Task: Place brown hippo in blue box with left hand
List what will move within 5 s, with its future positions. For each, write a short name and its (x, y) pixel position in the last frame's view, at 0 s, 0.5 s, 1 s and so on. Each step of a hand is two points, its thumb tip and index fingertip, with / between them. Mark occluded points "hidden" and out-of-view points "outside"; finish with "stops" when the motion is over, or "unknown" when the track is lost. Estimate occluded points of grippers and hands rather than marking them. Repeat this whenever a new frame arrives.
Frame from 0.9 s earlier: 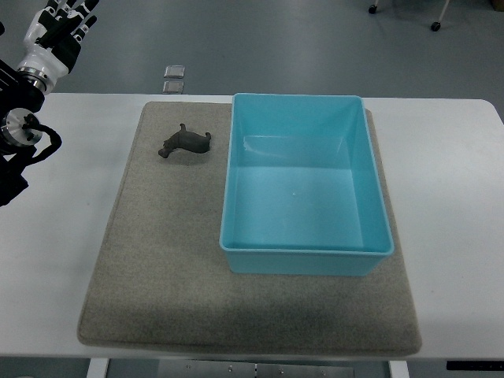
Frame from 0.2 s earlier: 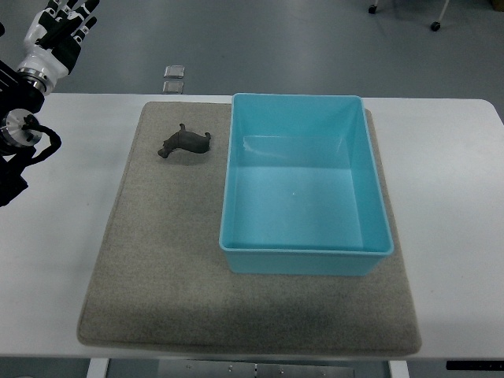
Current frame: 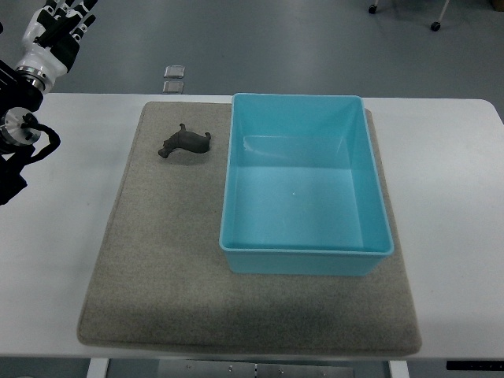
black and white robot hand: (95, 1)/(57, 0) (110, 8)/(74, 0) (135, 33)/(109, 9) (173, 83)/(168, 32) (177, 111)/(184, 55) (175, 134)/(192, 78) (176, 147)/(197, 94) (175, 155)/(198, 104) (181, 157)/(201, 117) (184, 156)/(202, 124) (185, 154)/(200, 132)

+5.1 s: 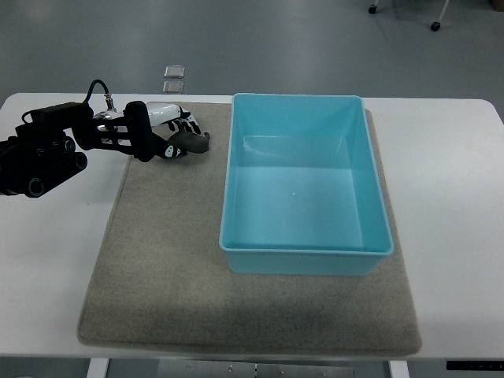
brown toy hippo: (186, 143) (185, 121) (209, 106) (266, 100) (303, 152) (303, 192) stops
black and white robot hand: (185, 154)/(200, 134) (186, 132)/(199, 112) (209, 117)/(223, 96) (263, 113)/(282, 91) (300, 164)/(322, 145) (297, 204)/(323, 183) (289, 209)/(335, 163) (289, 119)/(307, 45) (212, 27)/(186, 3) (138, 1)/(98, 1) (126, 9)/(94, 6)

